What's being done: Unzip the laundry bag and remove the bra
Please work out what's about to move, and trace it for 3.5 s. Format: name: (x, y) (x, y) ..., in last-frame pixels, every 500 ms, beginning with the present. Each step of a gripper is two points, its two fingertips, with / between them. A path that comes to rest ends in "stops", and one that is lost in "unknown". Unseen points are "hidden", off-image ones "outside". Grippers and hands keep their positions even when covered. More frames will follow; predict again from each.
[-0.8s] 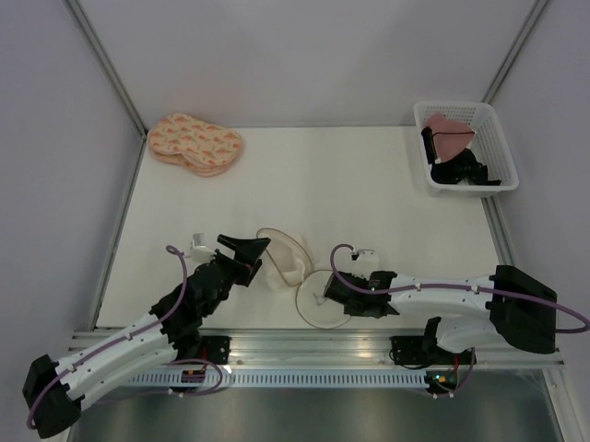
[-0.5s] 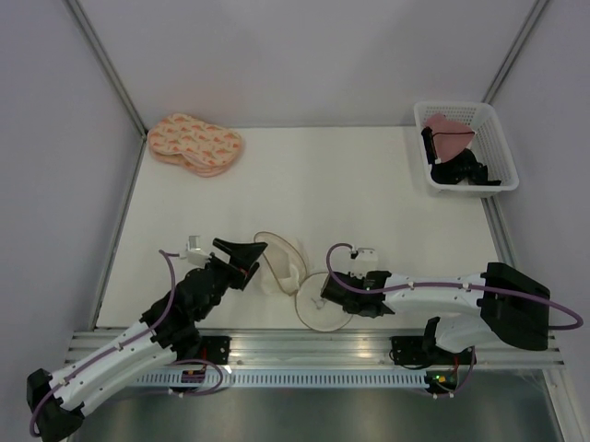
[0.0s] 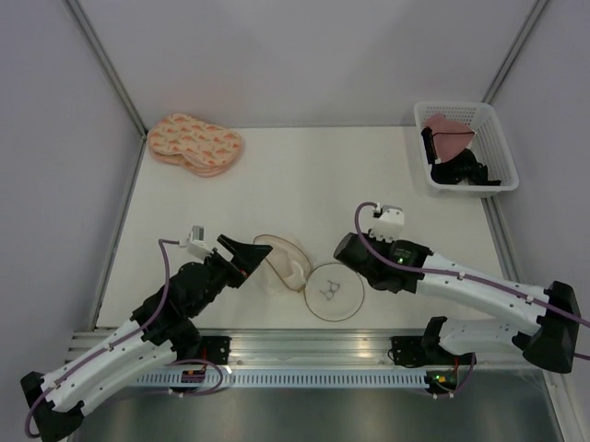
round white mesh laundry bag: (309, 278) (309, 278) (309, 278) (305, 277) (310, 275) (315, 252) (298, 255) (295, 255)
robot's left gripper: (258, 261)/(270, 247) (249, 255)/(261, 245) (246, 258)/(260, 247) (246, 258)/(260, 248) (246, 258)/(260, 248) (241, 258)/(254, 248) (229, 259)/(239, 250) (223, 261)/(234, 251)
robot's right gripper: (368, 258)/(368, 258) (364, 259)/(386, 262) (362, 289)/(379, 294) (356, 290)/(368, 293) (365, 287)/(365, 287) (361, 221)/(361, 221) (292, 231)/(292, 231) (283, 266)/(309, 249)

